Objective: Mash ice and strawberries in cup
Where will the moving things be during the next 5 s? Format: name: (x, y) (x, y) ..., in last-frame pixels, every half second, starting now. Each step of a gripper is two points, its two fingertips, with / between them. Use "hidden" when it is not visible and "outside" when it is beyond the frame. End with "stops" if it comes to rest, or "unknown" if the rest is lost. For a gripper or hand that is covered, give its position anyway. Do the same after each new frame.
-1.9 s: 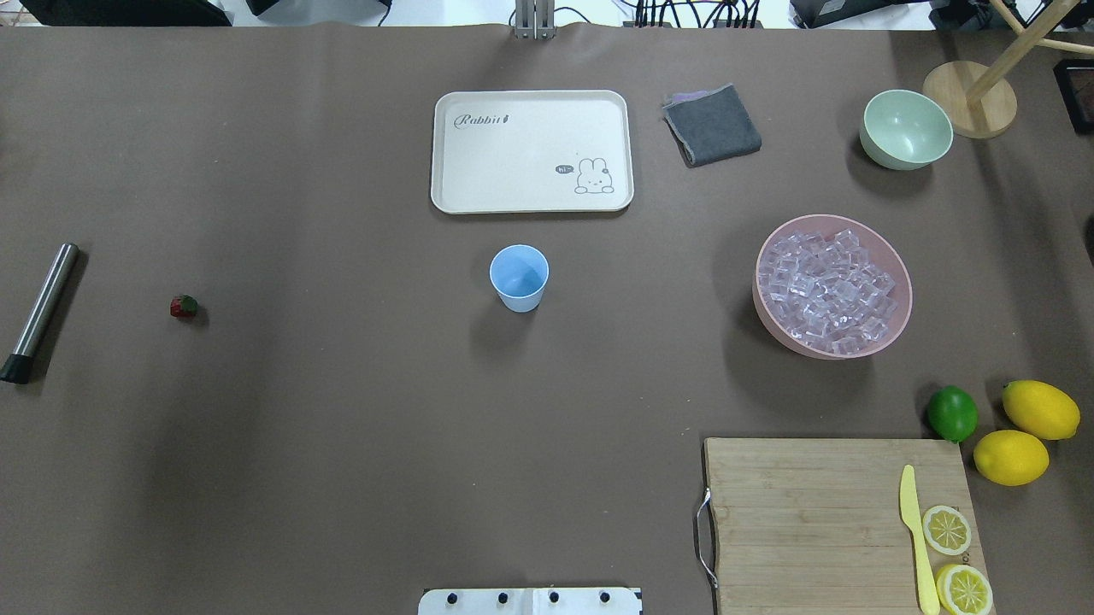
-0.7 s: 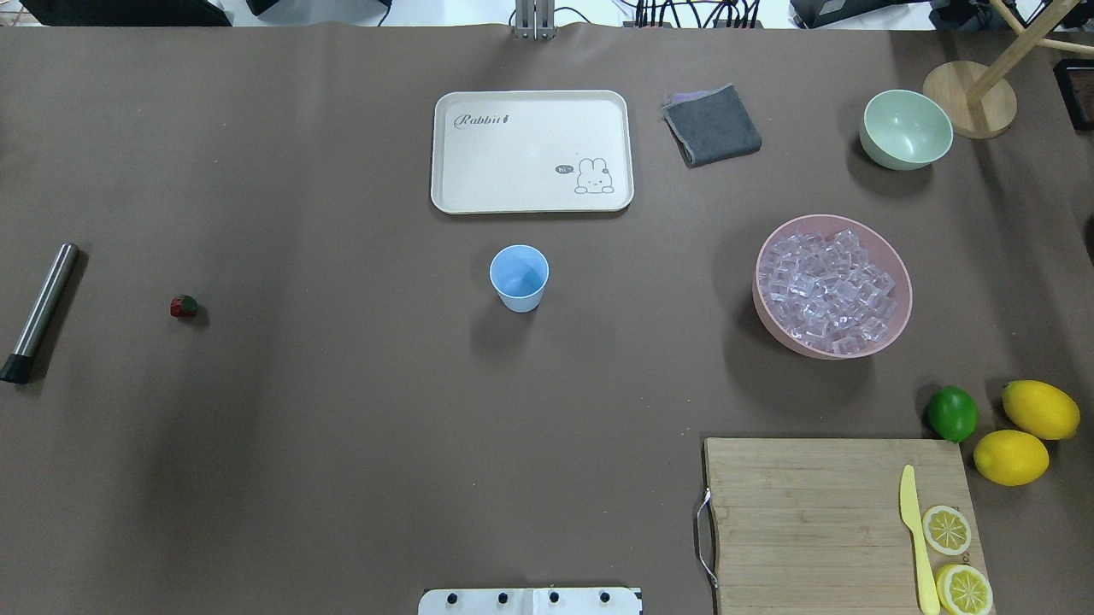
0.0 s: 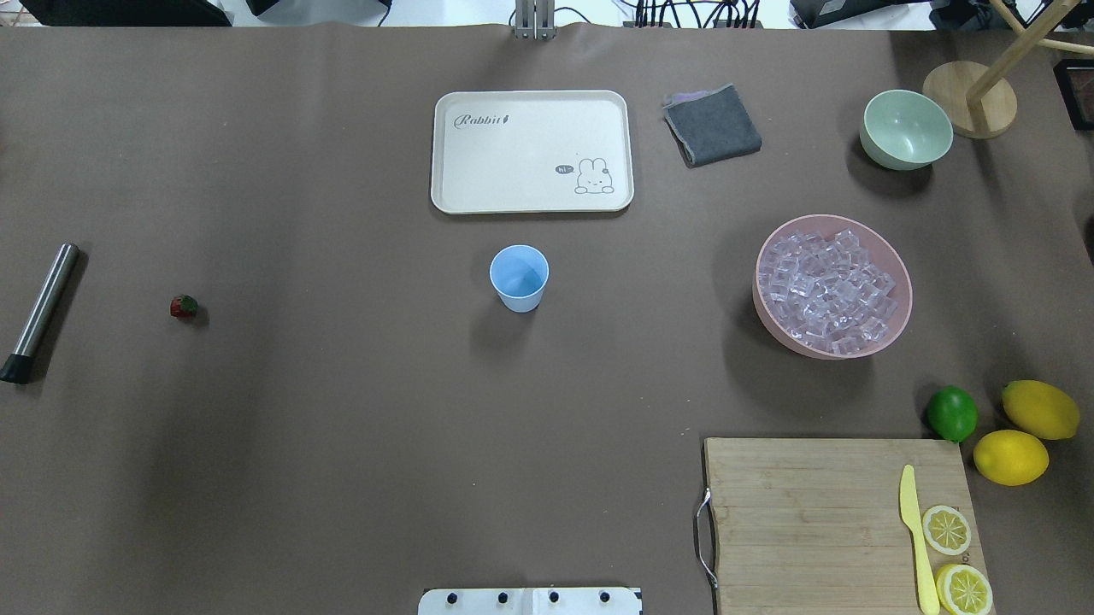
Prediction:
robot's right gripper: (1055, 189)/outside (897, 200)/(935, 157) (795, 247)/(828, 199) (791, 274)/(820, 229) (797, 286)/(819, 252) (805, 284)/(818, 265) (801, 278)/(811, 266) (807, 283)/(818, 270) (802, 279)/(813, 270) (804, 247)/(816, 238) (740, 242)/(753, 235)

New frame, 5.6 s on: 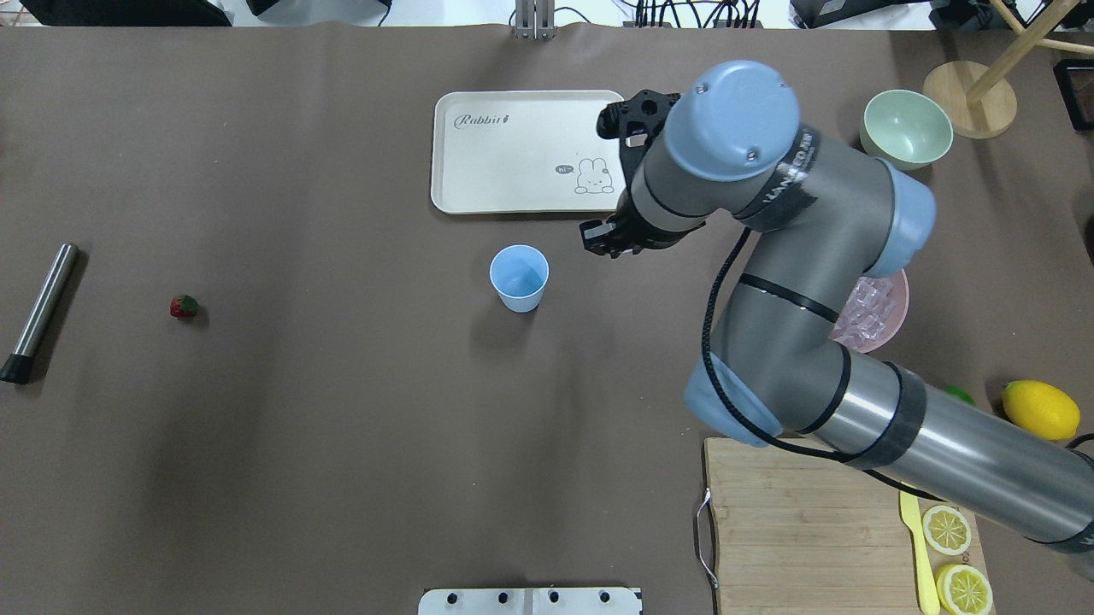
robot's right gripper: (599, 252)/(616, 249) (529, 271)/(547, 269) (511, 275)/(528, 273) (515, 272)/(531, 270) (506, 274)/(544, 269) (573, 280)/(626, 266) (696, 272)/(748, 257) (783, 290)/(830, 277) (805, 303)/(850, 291) (805, 309)/(843, 300) (795, 321)/(828, 312)

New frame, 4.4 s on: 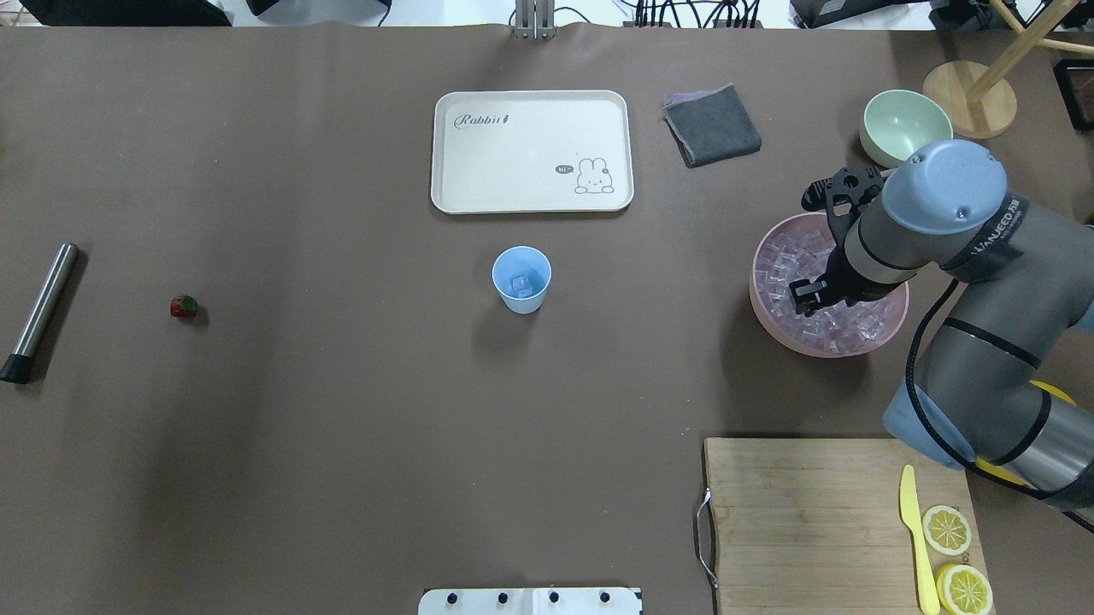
robot's right gripper: (805, 308)/(845, 298) (797, 320)/(830, 311) (797, 323)/(824, 315) (802, 320)/(818, 315) (807, 310)/(821, 305) (809, 306)/(825, 302) (800, 305)/(816, 300) (805, 288)/(820, 284) (806, 279)/(822, 275) (786, 289)/(820, 277) (779, 282)/(814, 262)

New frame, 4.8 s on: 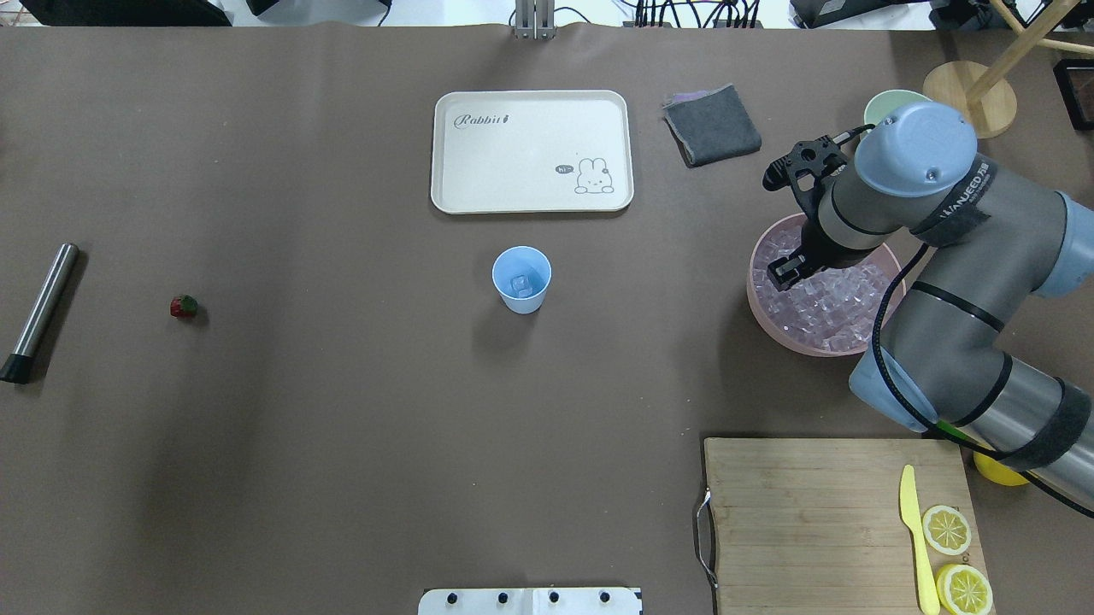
robot's right gripper: (783, 284)/(818, 267) (780, 281)/(812, 257) (785, 280)/(810, 261) (791, 278)/(806, 266) (794, 277)/(809, 266) (790, 283)/(815, 264) (793, 280)/(810, 268) (797, 262)/(810, 253) (755, 253)/(770, 245) (663, 252)/(678, 247) (577, 259)/(594, 255)

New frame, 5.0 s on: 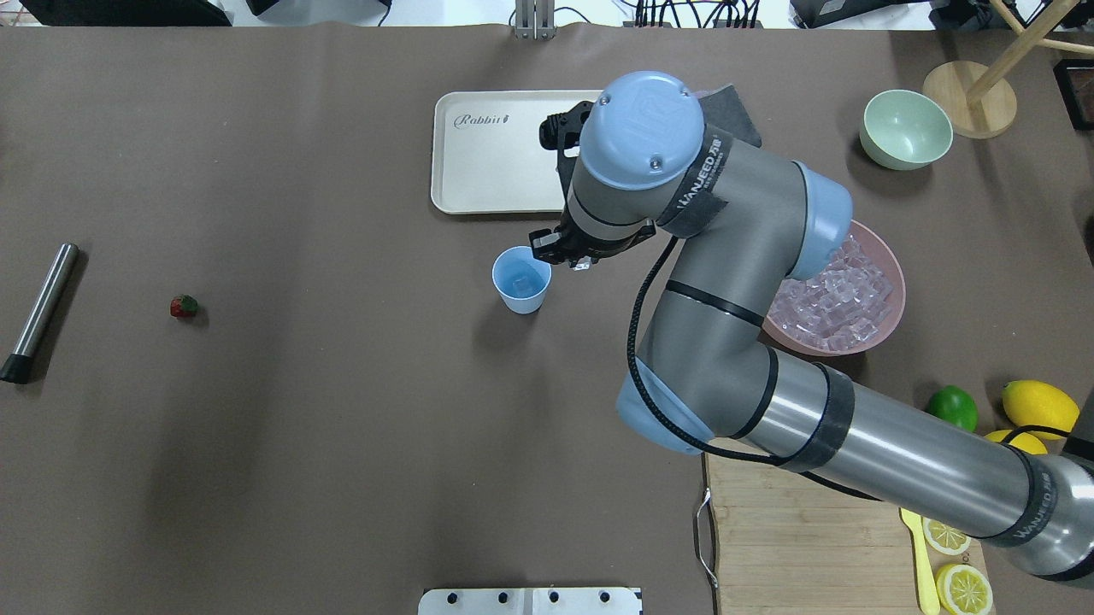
second clear ice cube: (581, 263) (556, 268) (532, 273) stops
robot's right gripper: (583, 258)/(600, 254) (526, 268)/(543, 265) (513, 272)/(530, 269) (504, 269)/(530, 265) (524, 259)/(573, 250) (657, 253)/(705, 236) (767, 268)/(815, 247) (823, 279)/(870, 261) (820, 286)/(863, 267) (822, 294)/(864, 271) (829, 297)/(867, 273)

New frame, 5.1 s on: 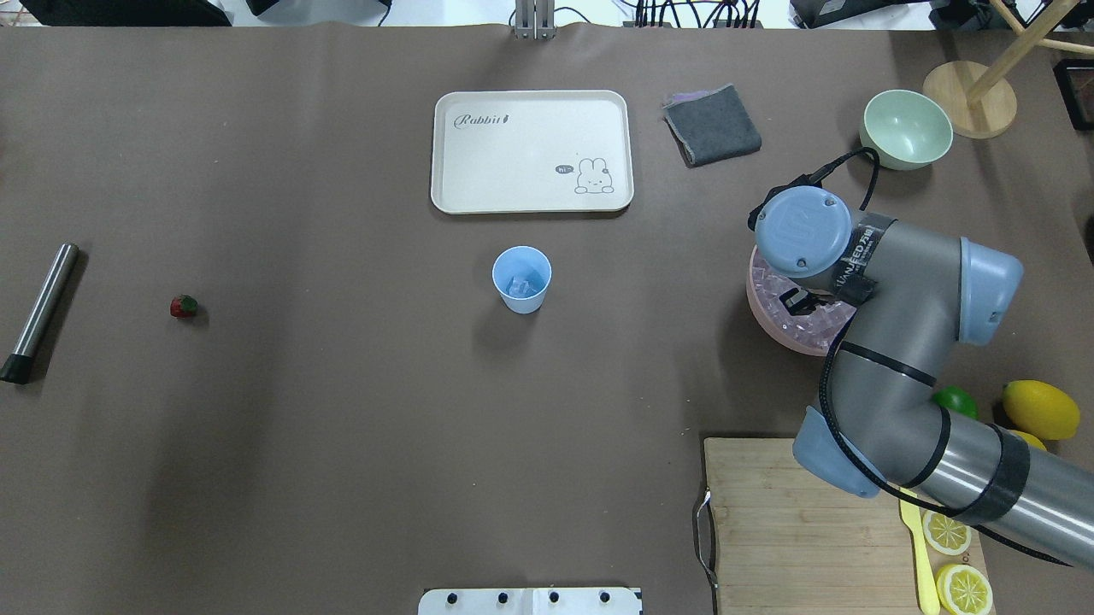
third clear ice cube: hidden hidden hidden hidden hidden hidden (701, 241) hidden hidden hidden (520, 273)
robot's right gripper: (829, 297)/(866, 273) (829, 297)/(855, 279) (826, 299)/(851, 283) (824, 294)/(842, 282) (826, 275)/(840, 265) (790, 242)/(807, 233) (691, 234)/(708, 229) (570, 267)/(588, 265) (494, 272)/(511, 271) (505, 255)/(522, 254) (511, 259)/(537, 257)

